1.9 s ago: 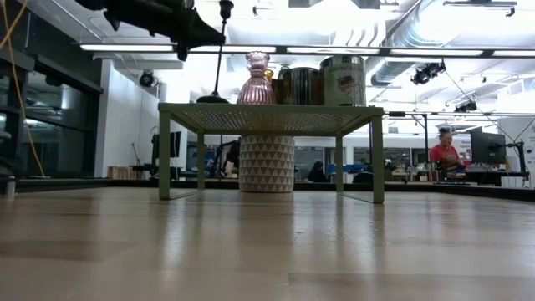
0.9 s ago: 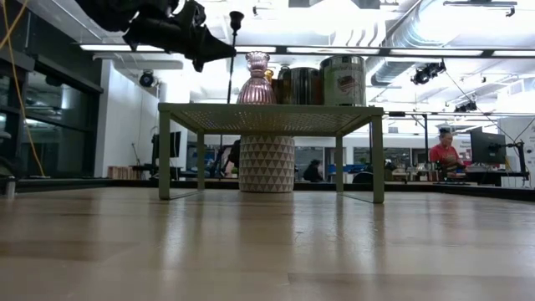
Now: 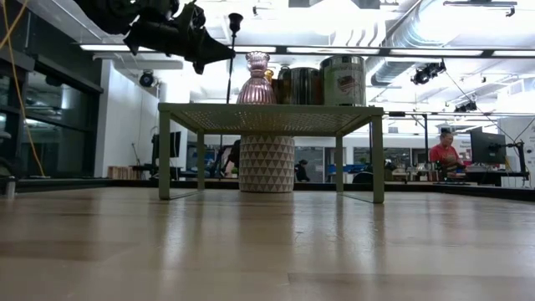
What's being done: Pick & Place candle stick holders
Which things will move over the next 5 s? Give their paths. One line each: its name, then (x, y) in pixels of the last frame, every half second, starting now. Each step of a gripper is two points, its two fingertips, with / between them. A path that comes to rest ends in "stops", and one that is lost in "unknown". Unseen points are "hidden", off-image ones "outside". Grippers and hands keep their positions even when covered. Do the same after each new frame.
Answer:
robot's left gripper: (234, 53)/(234, 53) (234, 57)/(234, 57) (233, 59)/(233, 59) (233, 61)/(233, 59) (233, 61)/(232, 53) (221, 55)/(221, 42) (189, 56)/(190, 41) (165, 45)/(165, 28) (160, 51)/(160, 33) stops

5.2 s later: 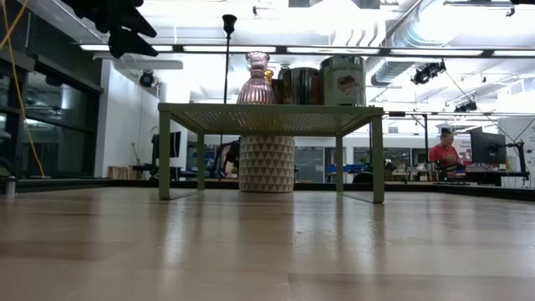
short black candlestick holder: hidden hidden hidden hidden (512, 3) (383, 79) (262, 2) hidden hidden hidden hidden
robot's left gripper: (157, 53)/(155, 36) (155, 55)/(153, 37) (155, 55)/(153, 37) (155, 55)/(153, 37) (156, 50)/(152, 30) (156, 37)/(147, 11) outside outside outside outside outside

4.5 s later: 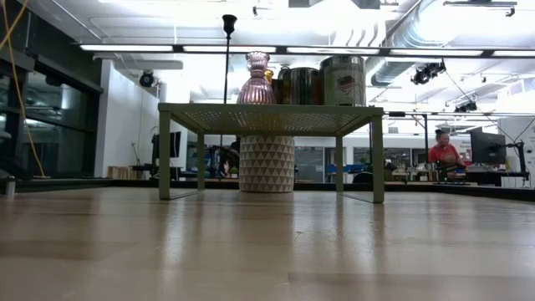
short black candlestick holder: hidden hidden hidden hidden hidden hidden hidden (167, 6) (168, 26) (189, 41) (204, 48)
robot's left gripper: outside outside outside outside outside outside outside outside outside (205, 18)/(205, 17) (219, 29)/(219, 29)

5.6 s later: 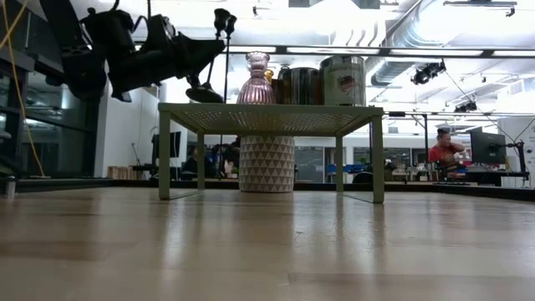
short black candlestick holder: (212, 57) (215, 63) (217, 67) (220, 71) (223, 73) (222, 73) (217, 72) (211, 70) stops
robot's left gripper: (225, 43)/(224, 42) (227, 50)/(227, 50) (229, 57)/(229, 57) (232, 65)/(232, 65) (236, 67)/(236, 66) (237, 70)/(237, 69) (237, 74)/(238, 73) (237, 74)/(238, 69) (238, 75)/(237, 64) (238, 76)/(237, 66) (229, 75)/(229, 66)

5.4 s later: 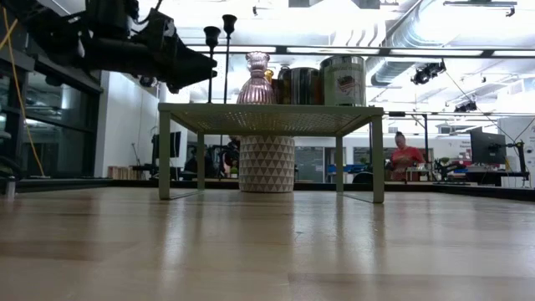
robot's left gripper: (218, 74)/(218, 65) (203, 68)/(202, 59) (168, 40)/(164, 27) (160, 38)/(154, 23) (160, 37)/(154, 22) (161, 38)/(156, 22) (143, 4)/outside (88, 9)/outside (68, 9)/outside (66, 13)/outside outside
robot's right gripper: outside outside outside outside/(390, 13) outside/(424, 15) (430, 13)/(419, 36) (420, 51)/(411, 72) (418, 64)/(410, 84) stops

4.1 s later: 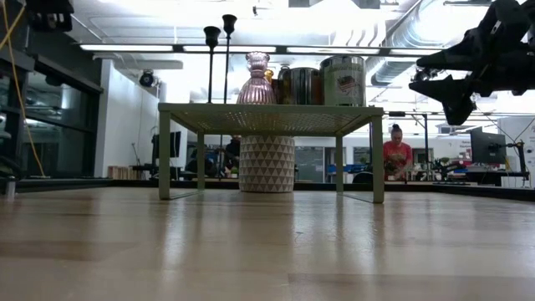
robot's left gripper: (70, 10)/outside (51, 10)/outside outside outside outside outside outside outside outside outside outside

